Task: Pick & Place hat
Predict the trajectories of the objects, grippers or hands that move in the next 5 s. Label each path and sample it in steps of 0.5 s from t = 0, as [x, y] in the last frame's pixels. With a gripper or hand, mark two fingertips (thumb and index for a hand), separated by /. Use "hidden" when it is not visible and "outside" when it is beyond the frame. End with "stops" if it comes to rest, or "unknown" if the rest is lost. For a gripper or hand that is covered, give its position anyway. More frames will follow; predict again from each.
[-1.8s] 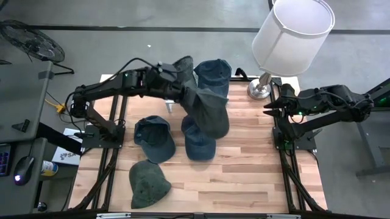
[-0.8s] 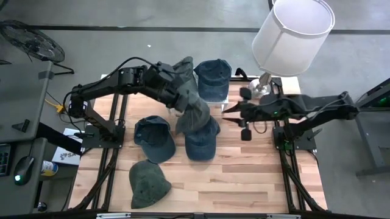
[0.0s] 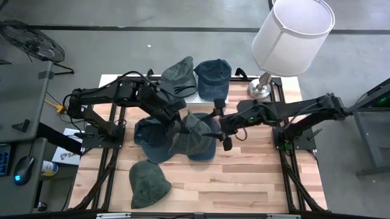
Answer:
dark green baseball cap: [191, 135] [190, 137] [192, 139] [193, 135] [194, 129] [196, 122] [198, 112] [200, 107] [200, 110] [202, 105] [204, 100]
robot's left gripper: [189, 131]/[189, 132] [191, 130]/[191, 131] [193, 128]/[193, 129] [195, 127]/[195, 128] [195, 122]/[196, 126] [194, 106]/[197, 110] [201, 96]/[205, 100] [201, 91]/[207, 94] [199, 93]/[208, 98] [196, 94]/[205, 97] [197, 92]/[206, 92]
robot's right gripper: [202, 135]/[200, 122] [193, 135]/[192, 123] [194, 137]/[193, 125] [195, 134]/[194, 128] [196, 131]/[196, 131] [204, 118]/[204, 118] [207, 108]/[207, 108] [209, 103]/[209, 103] [208, 108]/[208, 108] [209, 105]/[209, 105] [212, 98]/[212, 98]

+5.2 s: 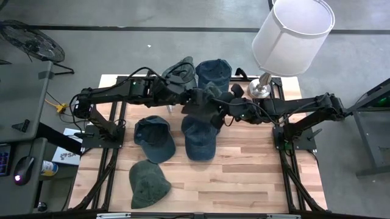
dark green baseball cap: [203, 103] [200, 108] [202, 111] [207, 119] [200, 118] [176, 99] [170, 96] [174, 91] [174, 82] [173, 78] [172, 75]
robot's left gripper: [198, 92]/[206, 93] [201, 99]/[209, 101] [206, 104]/[207, 104] [207, 108]/[207, 108] [201, 108]/[201, 109] [183, 91]/[183, 92] [172, 87]/[172, 88] [175, 80]/[174, 81] [174, 74]/[174, 75] [173, 65]/[173, 65] [173, 63]/[173, 63]
robot's right gripper: [211, 100]/[211, 100] [209, 105]/[209, 105] [210, 108]/[210, 108] [217, 114]/[217, 112] [231, 117]/[232, 113] [234, 116]/[234, 112] [234, 108]/[235, 105] [234, 106]/[236, 102] [234, 105]/[236, 102] stops

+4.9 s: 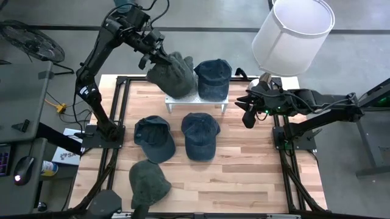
robot's left gripper: [172, 62]/[172, 63] [176, 64]/[175, 64] [175, 65]/[175, 66] [177, 61]/[177, 63] [176, 55]/[176, 57] stops
robot's right gripper: [235, 103]/[237, 100] [235, 102]/[237, 99] [236, 102]/[238, 98] [236, 101]/[238, 98] [236, 101]/[238, 98] [228, 100]/[230, 96] [196, 95]/[198, 91] [192, 98]/[192, 90] [189, 96]/[189, 88] [188, 96]/[188, 90] [188, 95]/[188, 94]

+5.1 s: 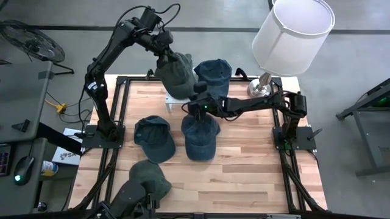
robot's left gripper: [177, 58]/[177, 60] [180, 62]/[180, 64] [179, 62]/[179, 64] [179, 62]/[179, 64] [179, 62]/[179, 64] [179, 62]/[179, 64] [180, 63]/[180, 65] [178, 59]/[179, 66] [177, 54]/[178, 62] [166, 37]/[170, 45] [159, 33]/[164, 39]

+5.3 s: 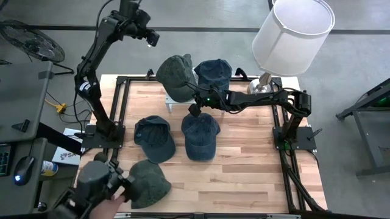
dark green baseball cap: [177, 78] [177, 78] [177, 78] [177, 79] [177, 80] [177, 83] [177, 86] stops
hand on the left: [124, 197]/[114, 187] [133, 198]/[123, 187] [143, 199]/[133, 186] [151, 201]/[141, 187] [155, 209]/[146, 197] outside outside outside outside outside outside
robot's left gripper: [150, 31]/[156, 35] [156, 38]/[161, 38] [168, 51]/[172, 50] [176, 61]/[179, 62] [180, 72]/[182, 73] [183, 80]/[185, 82] stops
robot's right gripper: [192, 95]/[192, 95] [193, 96]/[193, 96] [193, 97]/[193, 97] [193, 97]/[193, 97] [192, 98]/[192, 98] [192, 98]/[192, 98] [192, 94]/[192, 94] [184, 88]/[185, 85] [176, 82]/[182, 72] [170, 82]/[176, 73] [174, 82]/[180, 73]

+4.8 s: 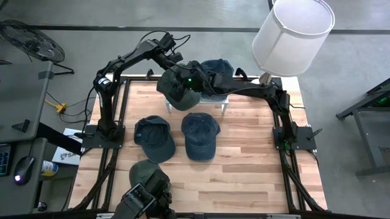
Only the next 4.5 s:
robot's left gripper: [183, 79]/[185, 81] [183, 79]/[185, 81] [182, 79]/[185, 81] [182, 78]/[184, 81] [182, 78]/[184, 81] [182, 78]/[184, 81] [182, 78]/[184, 81] [181, 76]/[183, 79] [183, 78]/[185, 82] [184, 67]/[186, 71]
robot's right gripper: [172, 81]/[179, 72] [176, 79]/[180, 74] [177, 78]/[178, 77] [176, 80]/[180, 68] [177, 78]/[180, 67] [179, 77]/[181, 69] [182, 72]/[182, 72] [184, 71]/[184, 71] [187, 68]/[187, 68] [186, 69]/[186, 69]

